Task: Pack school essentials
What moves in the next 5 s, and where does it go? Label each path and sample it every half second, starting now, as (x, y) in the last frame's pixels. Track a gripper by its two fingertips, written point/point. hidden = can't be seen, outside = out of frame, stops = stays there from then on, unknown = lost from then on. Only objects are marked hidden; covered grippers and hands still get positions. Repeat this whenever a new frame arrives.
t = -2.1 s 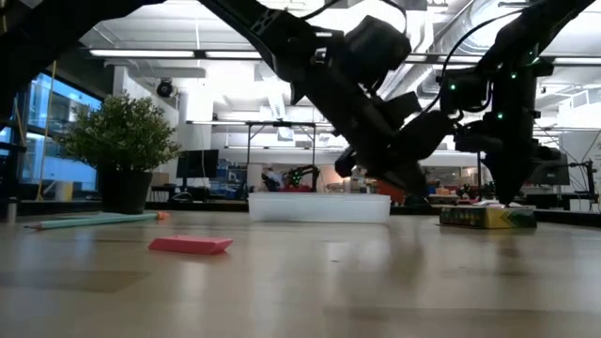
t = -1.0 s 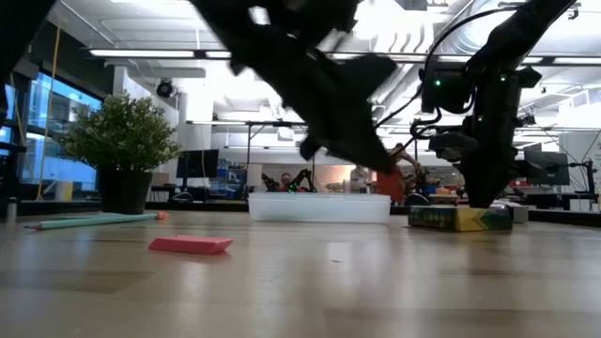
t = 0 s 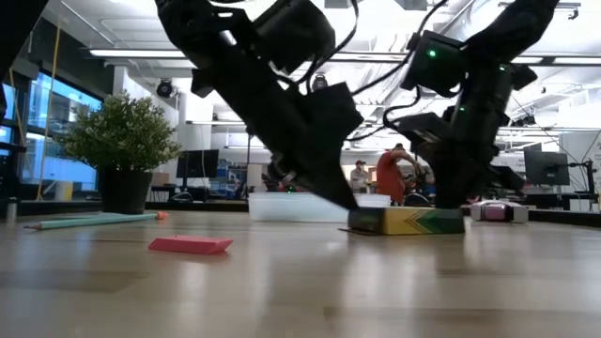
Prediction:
yellow and green crayon box: (406, 221) (405, 221) (403, 221) (406, 218) (417, 203) (424, 190) (426, 188) (425, 193) (421, 215) (421, 220) (425, 220)
robot's left gripper: (356, 206)/(356, 206) (342, 220)/(342, 220) (349, 227)/(349, 227) (351, 216)/(351, 216) (377, 189)/(377, 189) (397, 156)/(397, 156) (397, 156)/(397, 156) (403, 147)/(403, 147) (376, 185)/(376, 185) (382, 218)/(382, 218) (387, 217)/(387, 217)
robot's right gripper: (442, 219)/(442, 219) (425, 202)/(425, 202) (441, 227)/(441, 227) (438, 227)/(438, 227) (439, 230)/(439, 230) (441, 223)/(441, 223) (438, 220)/(438, 220) (431, 199)/(431, 199) (456, 215)/(456, 215) (461, 230)/(461, 230) (456, 229)/(456, 229)

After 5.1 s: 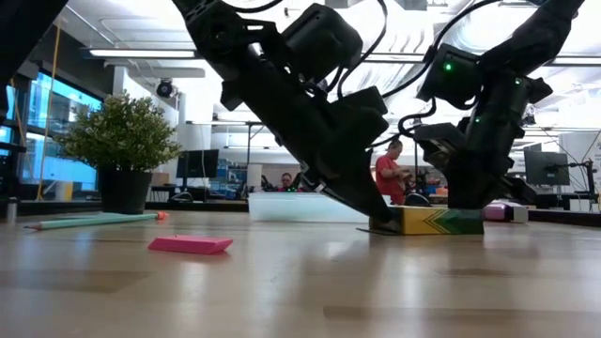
yellow and green crayon box: (426, 221) (434, 206) (435, 186) (428, 186) (421, 191) (404, 214) (397, 223) (397, 222) (399, 222) (406, 197) (404, 187)
robot's left gripper: (387, 217)/(387, 217) (409, 189)/(409, 189) (436, 140)/(436, 140) (430, 144)/(430, 144) (427, 142)/(427, 142) (424, 140)/(424, 140) (396, 157)/(396, 157) (361, 194)/(361, 194) (379, 217)/(379, 217) (392, 163)/(392, 163) (398, 143)/(398, 143)
robot's right gripper: (457, 229)/(457, 229) (457, 228)/(457, 228) (439, 218)/(439, 218) (431, 212)/(431, 212) (429, 204)/(429, 204) (427, 196)/(427, 196) (435, 203)/(435, 203) (432, 230)/(432, 230) (431, 229)/(431, 229) (430, 228)/(430, 228) (424, 222)/(424, 222)

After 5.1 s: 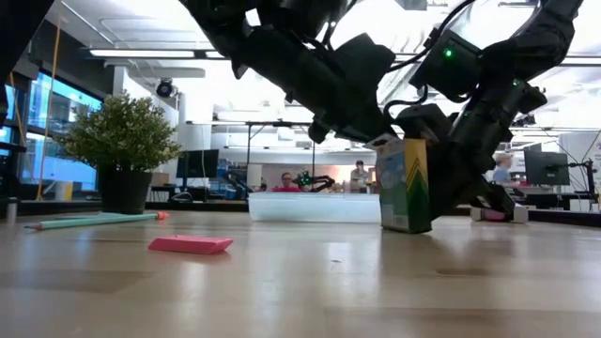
yellow and green crayon box: (404, 185) (402, 185) (401, 185) (400, 186) (399, 186) (399, 186) (399, 186) (397, 186) (397, 186) (393, 184) (370, 164)
robot's left gripper: (399, 143)/(399, 143) (401, 142)/(401, 142) (399, 144)/(399, 144) (397, 146)/(397, 146) (397, 146)/(397, 146) (397, 146)/(397, 146) (397, 146)/(397, 146) (396, 146)/(396, 146) (395, 145)/(395, 145) (363, 115)/(368, 113) outside
robot's right gripper: (422, 222)/(422, 222) (412, 212)/(412, 212) (407, 154)/(407, 154) (406, 91)/(406, 91) (410, 135)/(406, 133) (389, 143)/(390, 133) (390, 150)/(391, 143) (389, 149)/(389, 147) (390, 149)/(390, 149) (392, 150)/(392, 150) (386, 67)/(386, 67)

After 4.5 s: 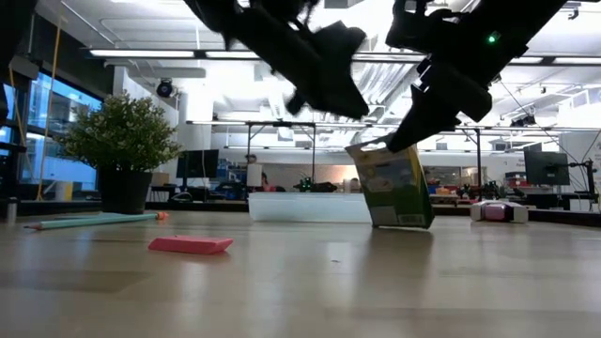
yellow and green crayon box: (393, 184) (370, 164) (347, 144) (324, 124) (314, 154) (308, 178) (307, 191) (309, 199) (311, 205) stops
robot's left gripper: (363, 115)/(368, 113) outside outside outside outside stops
robot's right gripper: (392, 150)/(392, 150) (386, 67)/(386, 67) (344, 62)/(344, 62) (344, 96)/(344, 96) (334, 128)/(334, 128) (327, 158)/(327, 158) (332, 173)/(333, 174) (331, 171)/(346, 186) (333, 137)/(339, 141) (303, 180)/(303, 180) (315, 193)/(315, 193)

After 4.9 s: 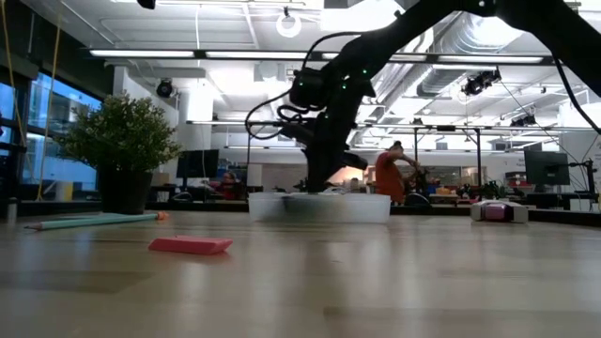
teal pencil with orange eraser cap: (97, 222) (97, 222) (97, 222) (97, 222) (97, 222) (97, 222) (97, 222) (97, 222) (97, 222) (97, 222) (99, 209)
robot's left gripper: outside outside outside outside outside outside outside outside (125, 124)/(139, 114) (85, 208)/(107, 206) (83, 224)/(96, 226)
robot's right gripper: (313, 192)/(313, 192) (325, 198)/(325, 198) (327, 198)/(327, 198) (336, 164)/(336, 164) (367, 32)/(367, 32) outside outside outside (389, 5)/(389, 5) (390, 9)/(390, 9) (390, 14)/(390, 14)

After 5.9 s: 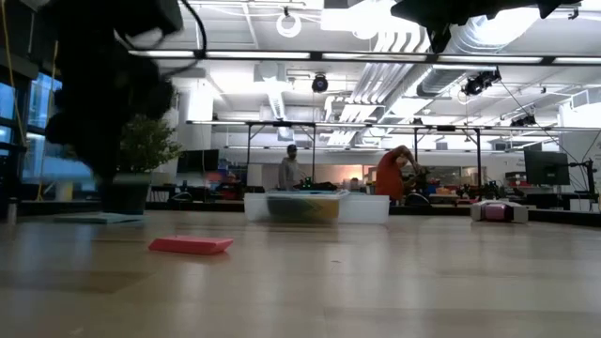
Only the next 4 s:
teal pencil with orange eraser cap: (104, 179) hidden hidden hidden hidden (316, 170) (306, 203) (303, 205) (301, 207)
robot's left gripper: (105, 181)/(105, 181) outside outside outside (287, 110)/(287, 110) (295, 177)/(296, 177) (287, 199)/(287, 199) (283, 200)/(283, 201) (281, 182)/(281, 185)
robot's right gripper: (390, 15)/(390, 15) (381, 10)/(381, 10) outside outside outside outside outside stops

